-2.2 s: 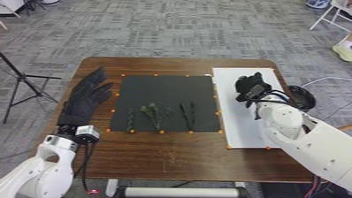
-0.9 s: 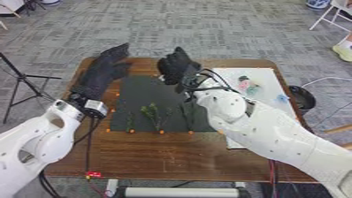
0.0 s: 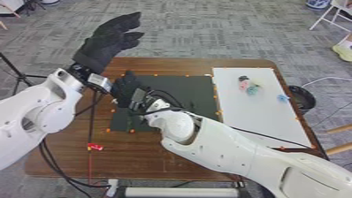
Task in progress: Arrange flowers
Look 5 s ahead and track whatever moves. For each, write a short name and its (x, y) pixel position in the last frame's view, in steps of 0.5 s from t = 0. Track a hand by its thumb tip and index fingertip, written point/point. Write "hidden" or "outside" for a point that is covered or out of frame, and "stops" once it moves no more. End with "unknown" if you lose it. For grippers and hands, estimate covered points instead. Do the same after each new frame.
white flower: (117, 101) (116, 114) (118, 119) (120, 124) stops
left hand: (144, 34)/(140, 12) (150, 30)/(146, 8) (152, 31)/(148, 9) (154, 32)/(150, 11) (134, 31)/(127, 9) (109, 35)/(97, 13) (112, 72)/(102, 54) (112, 73)/(101, 55) (112, 73)/(102, 55) (110, 67)/(100, 49) (106, 58)/(96, 38)
right hand: (118, 105)/(112, 94) (117, 117)/(109, 107) (117, 121)/(109, 107) (117, 124)/(109, 108) (138, 105)/(135, 85) (179, 81)/(181, 59) (276, 90)/(285, 71) (282, 100)/(289, 84) (279, 101)/(281, 90) (252, 92)/(250, 82) (210, 75)/(204, 64)

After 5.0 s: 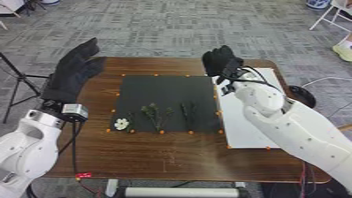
left hand: (106, 58)/(96, 38) (118, 49)/(109, 29) (129, 39)/(121, 19) (142, 41)/(136, 22) (141, 37)/(134, 16) (135, 33)/(126, 12) (130, 37)/(121, 17) (133, 36)/(124, 16) (131, 36)/(122, 15) (131, 37)/(122, 17) (132, 39)/(123, 19)
right hand: (210, 75)/(204, 64) (176, 87)/(170, 75) (143, 98)/(137, 86) (126, 103)/(121, 91) (123, 106)/(116, 90) (123, 109)/(115, 90) (121, 113)/(109, 97) (121, 113)/(113, 101) (123, 112)/(118, 102) (123, 112)/(115, 100) (122, 113)/(110, 98)

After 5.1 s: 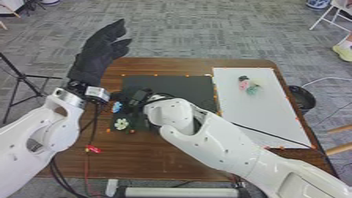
blue flower: (117, 107) hidden (124, 105) (126, 103) hidden hidden hidden (134, 100) stops
left hand: (132, 40)/(124, 19) (138, 39)/(131, 19) (140, 36)/(132, 16) (137, 39)/(129, 18) (132, 40)/(124, 19) (126, 40)/(117, 19) (120, 42)/(109, 22) (116, 44)/(105, 25) (120, 43)/(111, 23) (124, 42)/(115, 23) (125, 41)/(116, 22)
right hand: (122, 113)/(109, 97) (117, 121)/(107, 109) (120, 119)/(116, 108) (124, 117)/(120, 107) (122, 114)/(116, 105) (120, 110)/(109, 104) (133, 115)/(116, 111) (153, 128)/(132, 128) (151, 137)/(133, 137) (144, 141)/(129, 142) (139, 142)/(124, 142)

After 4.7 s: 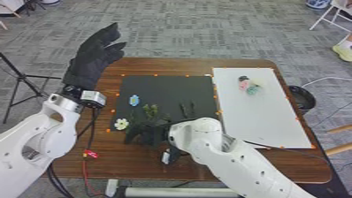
branched green sprig: (152, 116) (152, 117) (152, 117) (152, 117) (152, 117) (152, 117) (152, 117) (152, 117) (158, 111) (162, 106) (162, 106)
thin green sprig: (165, 121) (165, 123) (165, 123) hidden hidden hidden hidden (165, 123) (171, 116) hidden hidden
left hand: (125, 42)/(117, 23) (125, 41)/(115, 21) (125, 42)/(115, 22) (124, 42)/(114, 23) (123, 43)/(114, 23) (114, 60)/(104, 42) (106, 78)/(95, 61) (112, 83)/(103, 68) stops
right hand: (141, 142)/(126, 142) (138, 142)/(123, 142) (136, 140)/(123, 141) (136, 134)/(126, 135) (138, 136)/(129, 134) (147, 136)/(135, 131) (156, 135)/(141, 129) (151, 141)/(139, 136) (157, 134)/(150, 130) (163, 125)/(156, 120) (165, 119)/(154, 111)

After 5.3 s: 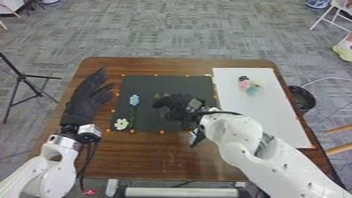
branched green sprig: (162, 106) (162, 107) (163, 108) (164, 112) (161, 115) stops
left hand: (114, 84)/(105, 68) (115, 83)/(104, 68) (115, 83)/(105, 68) (115, 83)/(105, 68) (115, 83)/(105, 67) (115, 83)/(105, 67) (115, 82)/(105, 66) (116, 79)/(106, 63) (116, 78)/(106, 62) stops
right hand: (166, 116)/(153, 106) (170, 112)/(162, 104) (172, 118)/(166, 112) (172, 122)/(165, 120) (166, 127)/(161, 121) (166, 125)/(160, 118) (172, 113)/(168, 98) (219, 81)/(219, 64) (236, 81)/(239, 65) (247, 90)/(250, 74) (247, 97)/(250, 83)

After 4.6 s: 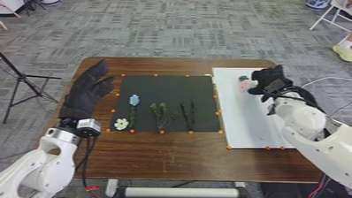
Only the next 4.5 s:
teal flower: hidden (252, 90) hidden hidden hidden hidden (181, 77) (157, 91) hidden hidden
left hand: (114, 76)/(105, 60) (114, 76)/(105, 60) (114, 76)/(105, 60) (114, 76)/(104, 59) (113, 75)/(103, 59) (120, 63)/(111, 45) (132, 45)/(125, 25) (130, 42)/(121, 22) (135, 36)/(125, 14) (139, 30)/(130, 8)
right hand: (249, 91)/(252, 76) (247, 99)/(250, 85) (246, 98)/(247, 85) (251, 95)/(250, 84) (253, 92)/(250, 81) (224, 87)/(221, 76) (183, 82)/(178, 71) (156, 97)/(149, 85) (141, 96)/(134, 83) (135, 91)/(127, 78)

